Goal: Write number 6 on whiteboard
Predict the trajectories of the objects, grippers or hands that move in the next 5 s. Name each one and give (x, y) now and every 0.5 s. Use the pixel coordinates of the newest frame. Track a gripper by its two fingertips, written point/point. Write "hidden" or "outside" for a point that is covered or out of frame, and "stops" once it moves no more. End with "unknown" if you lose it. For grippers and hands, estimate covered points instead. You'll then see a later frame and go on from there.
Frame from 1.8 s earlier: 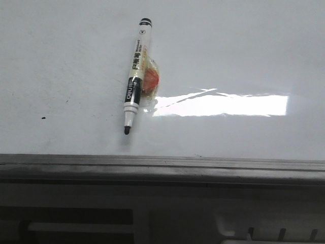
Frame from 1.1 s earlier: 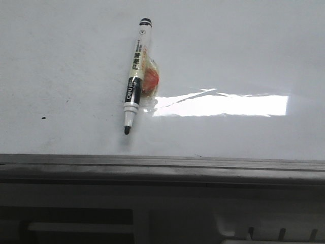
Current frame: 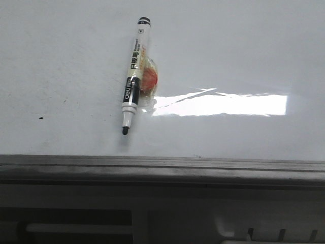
whiteboard marker with taped red magnet: (138, 76) (138, 76) (138, 76) (130, 76) (141, 49) (147, 35) (157, 38) (194, 21) (231, 3) (244, 0) (237, 9)
left gripper: outside (13, 44)/(0, 0) (108, 76)/(78, 8) (130, 105)/(122, 45) (119, 97)/(121, 59) (109, 92)/(115, 68) (105, 99)/(114, 74) outside outside outside outside

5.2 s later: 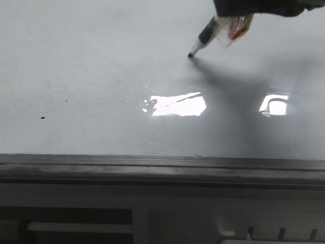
whiteboard marker with taped red magnet: (227, 17) (254, 43) (204, 63) hidden (174, 45) (158, 57) (155, 24) (117, 5) (119, 38) (126, 40) (127, 47)
left gripper: outside outside outside outside (113, 87)/(109, 64) (151, 120)/(124, 71) (164, 75)/(135, 48) (132, 28)/(116, 18) (131, 64)/(145, 21) (135, 62)/(147, 14) (153, 53)/(149, 5)
right gripper: (217, 8)/(231, 6) (243, 32)/(258, 30) (187, 53)/(207, 51) outside (149, 28)/(178, 18) (128, 30)/(162, 20) outside outside outside outside outside

